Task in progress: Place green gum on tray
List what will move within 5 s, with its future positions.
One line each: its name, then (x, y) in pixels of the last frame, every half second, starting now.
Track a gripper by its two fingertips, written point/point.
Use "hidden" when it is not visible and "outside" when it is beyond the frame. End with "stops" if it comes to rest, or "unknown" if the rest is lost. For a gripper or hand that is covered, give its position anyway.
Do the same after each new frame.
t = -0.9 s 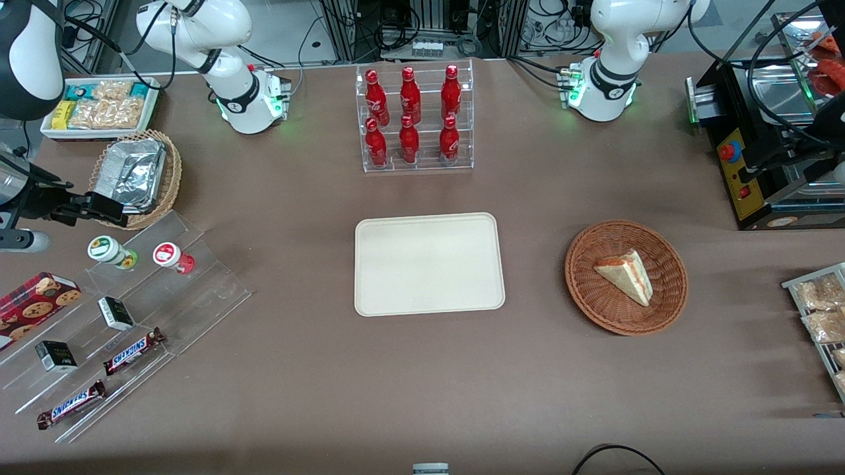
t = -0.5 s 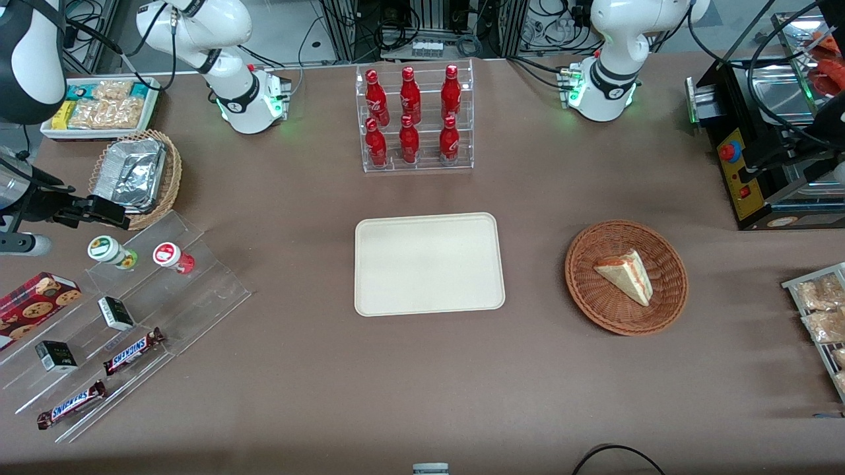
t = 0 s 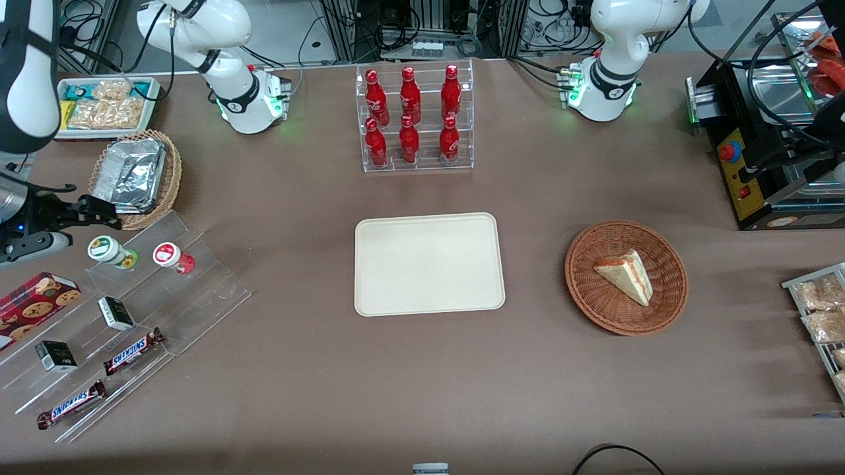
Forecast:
green gum canister with white lid: (112, 252) (112, 252) (112, 252) (112, 252) (108, 249) (132, 253) (220, 257) hidden hidden hidden hidden
gripper: (73, 241)/(118, 226) (62, 263)/(101, 235) (75, 264)/(111, 237) (90, 261)/(123, 238) (94, 256)/(116, 240) (119, 259)/(143, 244) (216, 261)/(239, 249) (319, 261)/(342, 255) (387, 251)/(409, 250) (415, 244)/(436, 243) (412, 248)/(439, 247)

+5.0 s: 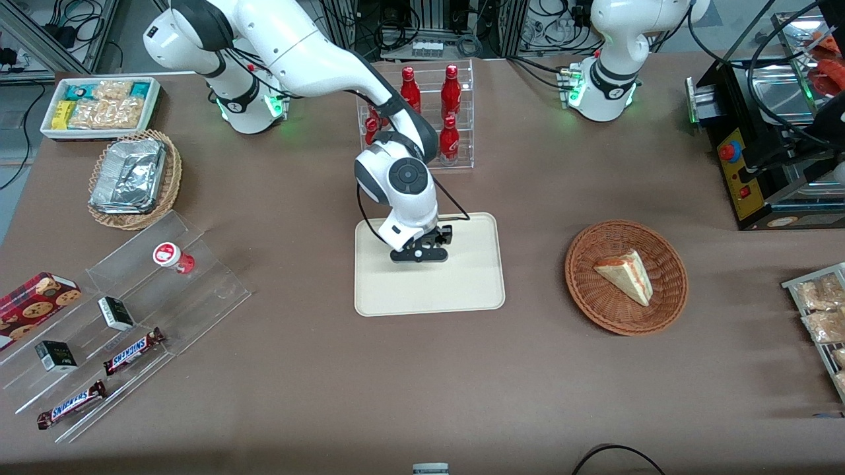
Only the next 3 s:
gripper: (413, 248)/(438, 247) (409, 250)/(444, 247) (399, 245)/(435, 239) (328, 259)/(367, 246) (251, 284)/(292, 270) (174, 292)/(216, 283) (133, 267)/(177, 259)

